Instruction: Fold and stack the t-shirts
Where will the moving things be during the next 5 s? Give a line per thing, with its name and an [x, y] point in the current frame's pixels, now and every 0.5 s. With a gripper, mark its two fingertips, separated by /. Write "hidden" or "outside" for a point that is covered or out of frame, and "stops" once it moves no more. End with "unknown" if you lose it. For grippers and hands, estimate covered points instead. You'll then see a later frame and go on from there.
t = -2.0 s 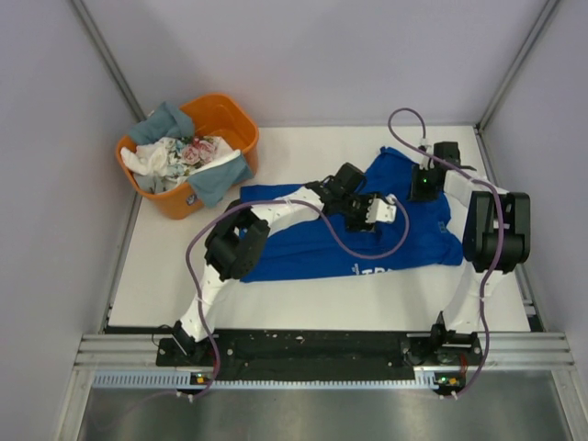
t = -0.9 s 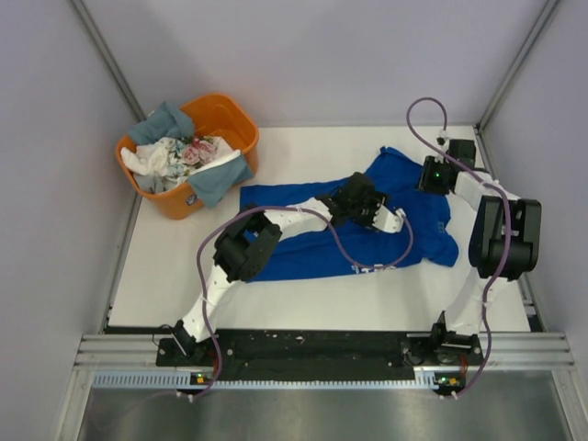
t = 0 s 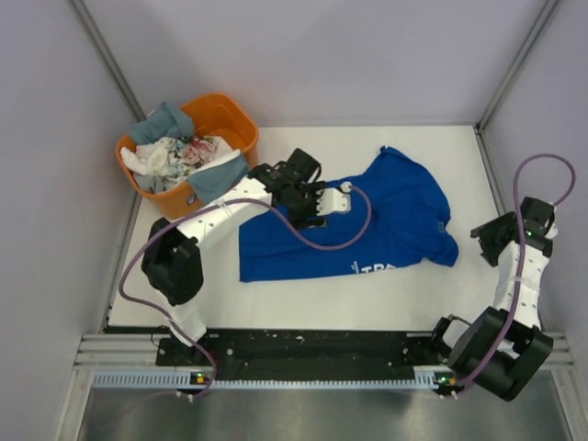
blue t-shirt: [356, 225] [356, 225] [357, 226] [356, 229] [358, 242] [361, 254] stops
robot's left gripper: [308, 208]/[308, 229] [249, 268]/[253, 289] [249, 273]/[250, 278] [242, 273]/[242, 273] [243, 289]/[243, 289] [244, 295]/[245, 303] [244, 216]/[253, 230] [248, 204]/[256, 218] [249, 201]/[255, 217] [254, 202]/[259, 217] [256, 213]/[256, 213]
robot's right gripper: [474, 237]/[483, 252] [450, 260]/[452, 271] [451, 266]/[451, 267] [464, 273]/[464, 274] [471, 288]/[471, 289] [479, 296]/[482, 311] [483, 256]/[494, 284] [431, 161]/[459, 167] [395, 169]/[416, 168] [391, 178]/[397, 178] [400, 177]/[401, 177]

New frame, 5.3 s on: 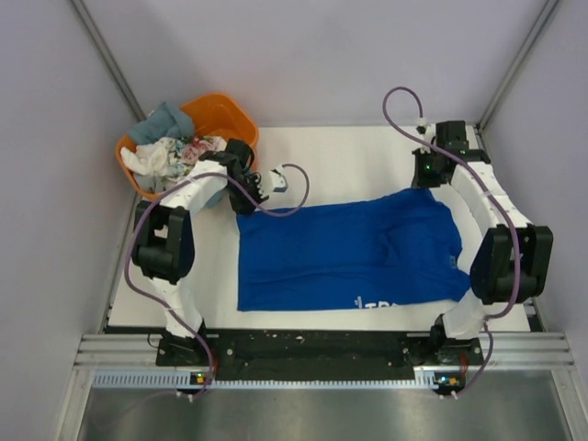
blue t-shirt: [358, 255] [355, 268] stops
robot's left gripper: [251, 216]/[251, 216] [248, 249]/[248, 249] [247, 257]/[248, 268] [244, 249]/[247, 261] [244, 246]/[248, 258] [247, 235]/[252, 247] [247, 237]/[252, 249] [294, 225]/[294, 239] [379, 216]/[379, 232] [407, 231]/[411, 245] [403, 236]/[408, 245]
robot's right gripper: [413, 185]/[414, 185] [423, 226]/[424, 226] [423, 250]/[433, 252] [410, 221]/[423, 224] [407, 236]/[408, 236] [408, 241]/[411, 242] [405, 243]/[405, 243] [387, 269]/[388, 269] [424, 250]/[434, 256] [422, 255]/[431, 262] [418, 257]/[424, 262]

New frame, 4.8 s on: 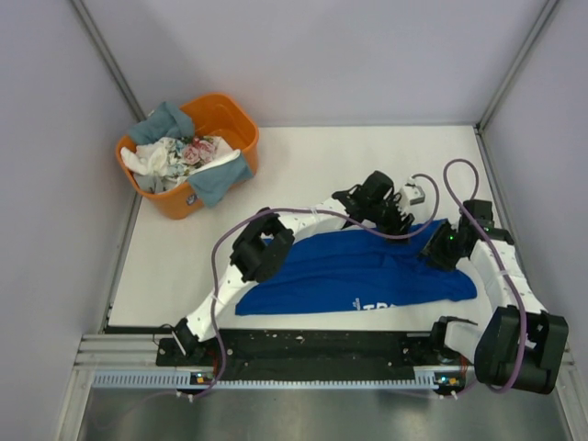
robot's left gripper: [403, 231]/[409, 243] [411, 244]/[411, 244] [396, 257]/[396, 257] [378, 273]/[376, 276] [378, 267]/[369, 277] [379, 267]/[372, 276] [380, 269]/[376, 276] [380, 270]/[380, 270] [379, 269]/[379, 269] [377, 274]/[377, 274] [377, 274]/[377, 274]
robot's right gripper: [417, 256]/[426, 263] [424, 262]/[424, 263] [436, 258]/[439, 261] [430, 259]/[439, 266] [418, 262]/[426, 270] [406, 279]/[414, 291] [410, 280]/[413, 285] [409, 285]/[409, 286] [423, 279]/[424, 280] [426, 282]/[428, 285] [414, 273]/[420, 282]

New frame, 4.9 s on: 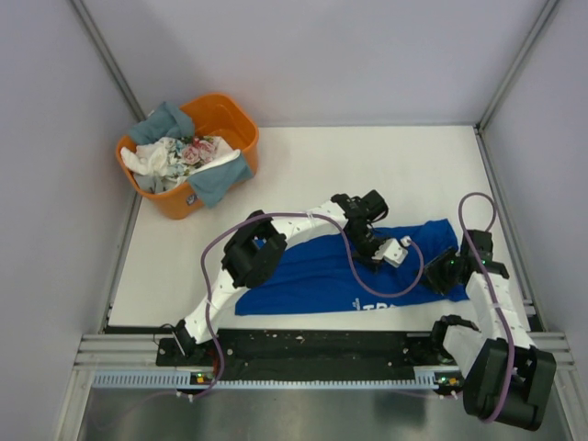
blue t-shirt: [355, 271] [355, 271] [355, 271] [355, 271] [355, 271] [355, 271] [355, 270] [354, 259] [352, 246] stops
robot's left gripper: [377, 274]/[377, 274] [377, 274]/[377, 274] [377, 273]/[377, 273] [376, 275]/[376, 275] [377, 273]/[364, 286] [364, 247]/[363, 249] [274, 244]/[274, 245] [261, 245]/[261, 246] [273, 217]/[274, 223] [305, 192]/[306, 205] [257, 227]/[260, 236]
robot's right gripper: [415, 274]/[420, 281] [412, 273]/[415, 278] [418, 274]/[418, 275] [429, 278]/[429, 279] [436, 274]/[441, 284] [454, 235]/[457, 238] [440, 239]/[441, 240] [430, 210]/[432, 211] [426, 184]/[437, 189] [452, 209]/[469, 221] [448, 232]/[455, 239]

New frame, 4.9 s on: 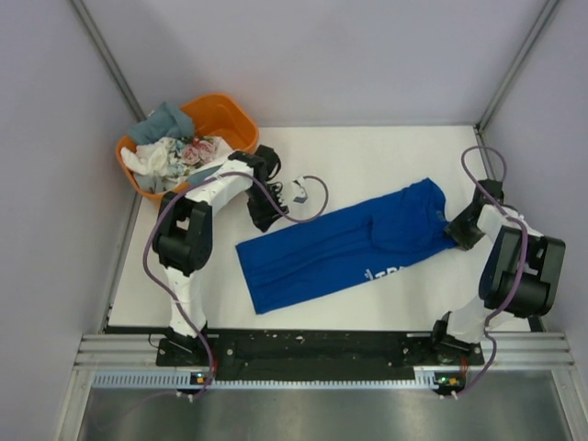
blue t-shirt: [351, 245] [347, 232] [354, 228] [354, 228] [354, 228] [354, 228] [354, 228] [354, 228] [356, 229] [366, 220] [371, 206]
robot's left gripper: [263, 222]/[266, 231] [262, 242]/[263, 252] [316, 256]/[313, 267] [337, 269]/[336, 275] [321, 266]/[321, 272] [304, 267]/[303, 275] [269, 256]/[261, 272] [269, 271]/[257, 288] [269, 278]/[269, 278] [299, 238]/[299, 238] [333, 195]/[333, 195]
robot's right gripper: [447, 239]/[455, 246] [431, 186]/[439, 193] [427, 174]/[441, 184] [413, 177]/[414, 177] [373, 241]/[373, 241] [379, 233]/[380, 233] [322, 277]/[330, 252] [323, 325]/[317, 304] [319, 314]/[319, 314] [343, 271]/[343, 271] [384, 221]/[384, 221]

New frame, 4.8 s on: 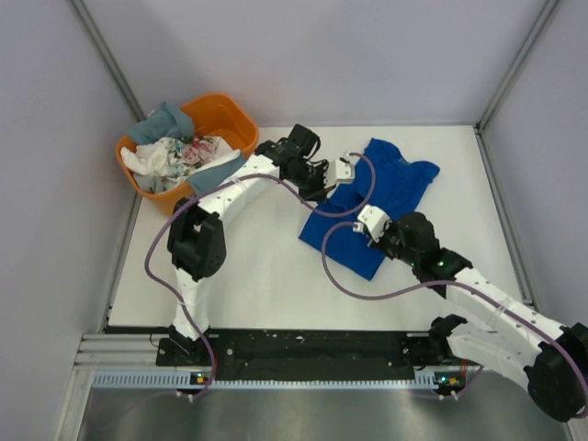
blue t-shirt: [370, 208] [373, 203] [374, 202] [375, 201] [375, 201] [375, 201] [376, 199] [383, 190] [387, 187] stops
robot's left gripper: [325, 202]/[325, 202] [340, 190]/[340, 190] [345, 189]/[345, 189] [338, 171]/[345, 184] [331, 155]/[339, 170] [278, 176]/[288, 192] [274, 201]/[283, 217] [314, 211]/[312, 237] [342, 201]/[329, 224] [330, 206]/[318, 221] [331, 216]/[331, 216]
robot's right gripper: [377, 233]/[377, 232] [392, 215]/[392, 214] [399, 218]/[400, 218] [407, 210]/[411, 206] [398, 186]/[402, 184] [357, 205]/[357, 204] [361, 195]/[361, 195] [382, 175]/[383, 173] [378, 225]/[385, 210] [371, 246]/[376, 230] [382, 248]/[389, 230]

